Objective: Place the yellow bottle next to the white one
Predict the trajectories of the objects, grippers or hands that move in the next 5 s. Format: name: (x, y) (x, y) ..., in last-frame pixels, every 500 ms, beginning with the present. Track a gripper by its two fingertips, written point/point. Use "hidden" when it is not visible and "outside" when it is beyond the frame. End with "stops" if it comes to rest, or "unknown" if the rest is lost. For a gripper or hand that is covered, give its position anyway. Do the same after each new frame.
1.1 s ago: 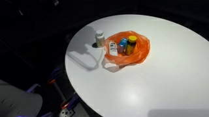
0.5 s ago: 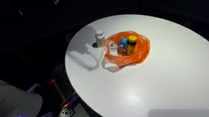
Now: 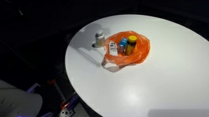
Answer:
yellow bottle: (131, 46) (131, 46) (131, 46) (131, 46) (131, 46) (131, 46) (131, 46) (131, 46) (131, 46) (131, 45) (128, 35)
black robot gripper: outside outside (95, 1)/(109, 9) (112, 10)/(128, 19) (118, 11)/(135, 20) (122, 14)/(139, 19) (127, 20)/(143, 26) (127, 29)/(141, 37) (130, 33)/(141, 41) (130, 35)/(138, 41) (128, 26)/(134, 30)

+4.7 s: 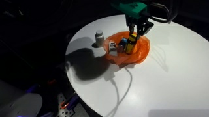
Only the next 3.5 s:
yellow bottle: (131, 44) (125, 27) (117, 13) (110, 16) (106, 24) (105, 31) (106, 34) (106, 35)
blue box: (122, 45) (123, 42) (128, 43) stops
black robot gripper: (131, 35)/(137, 40) (125, 17)/(131, 21) (115, 3)/(121, 6) (107, 6)/(113, 9) (103, 15)/(109, 18) (102, 22)/(109, 25) (101, 23)/(112, 27) (106, 20)/(119, 26)

